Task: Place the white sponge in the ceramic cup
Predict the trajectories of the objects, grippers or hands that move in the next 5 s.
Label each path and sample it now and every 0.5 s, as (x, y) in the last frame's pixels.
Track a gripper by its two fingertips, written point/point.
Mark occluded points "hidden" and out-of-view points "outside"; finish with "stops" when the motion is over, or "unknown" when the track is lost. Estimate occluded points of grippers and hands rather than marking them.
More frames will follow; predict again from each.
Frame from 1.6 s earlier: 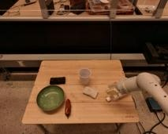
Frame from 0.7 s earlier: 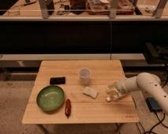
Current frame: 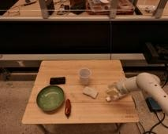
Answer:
robot's right gripper: (110, 85)/(106, 93) (111, 82)/(104, 96) (111, 82)/(104, 96) (111, 82)/(104, 96) (111, 82)/(104, 96) (111, 82)/(104, 96) (111, 82)/(104, 96) (111, 82)/(104, 96) (109, 84)/(105, 93) (108, 84)/(104, 92) (107, 81)/(104, 89)

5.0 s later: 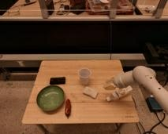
white sponge: (91, 93) (91, 93) (91, 93) (91, 92) (91, 92) (91, 91) (91, 91) (91, 90) (92, 90) stops
robot's right gripper: (107, 81)/(104, 89) (107, 83)/(104, 92) (108, 81)/(105, 94) (103, 85)/(98, 100) (96, 90)/(91, 104) (97, 87)/(91, 102) (96, 88)/(90, 100) (94, 89)/(91, 97) (95, 89)/(92, 97) (96, 84)/(92, 92) (98, 86)/(95, 94)

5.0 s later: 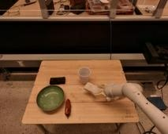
white sponge: (92, 88) (92, 87) (92, 86) (92, 84) (92, 83) (92, 82) (93, 80) (93, 79) (93, 77) (93, 76) (94, 73)
robot's right gripper: (98, 86)/(95, 94) (101, 83)/(97, 91) (102, 82)/(98, 90) (99, 82)/(95, 90) (99, 78)/(95, 86) (100, 78)/(97, 86) (101, 76)/(98, 84) (101, 76)/(97, 84) (100, 76)/(96, 84) (98, 73)/(95, 79) (99, 77)/(99, 77)

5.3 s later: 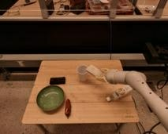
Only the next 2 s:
white sponge: (94, 71) (91, 69) (88, 67) (86, 66) (85, 66)
robot's right gripper: (98, 74)/(98, 75) (95, 72)/(95, 72) (93, 69)/(92, 70) (91, 68)/(90, 69) (91, 65)/(86, 73)

